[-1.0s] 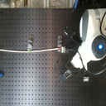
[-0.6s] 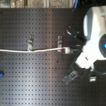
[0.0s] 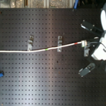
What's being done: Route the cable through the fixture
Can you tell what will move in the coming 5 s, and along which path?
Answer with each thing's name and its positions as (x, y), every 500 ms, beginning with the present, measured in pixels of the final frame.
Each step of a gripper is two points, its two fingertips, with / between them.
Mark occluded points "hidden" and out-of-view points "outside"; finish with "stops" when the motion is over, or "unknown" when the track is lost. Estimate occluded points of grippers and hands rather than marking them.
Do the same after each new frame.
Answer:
white cable with red and green marks: (54, 48) (55, 48) (56, 49) (56, 48) (56, 48) (56, 49) (56, 50) (53, 49) (52, 48) stops
robot's right gripper: (97, 45)/(97, 44) (104, 45)/(104, 44) outside outside (104, 58)/outside outside outside (97, 47)/(97, 46) (90, 47)/(90, 46) (88, 47)/(89, 46) (87, 47)/(88, 46)

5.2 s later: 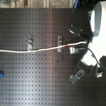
robot's right gripper: (87, 47)/(88, 46) (86, 47)/(87, 47) (85, 47)/(86, 47) (83, 47)/(84, 47) (81, 41)/(82, 40) (80, 41)/(81, 41) (79, 42)/(79, 42) (81, 43)/(82, 44) (80, 43)/(81, 43) (78, 44)/(79, 44) (79, 44)/(80, 44)

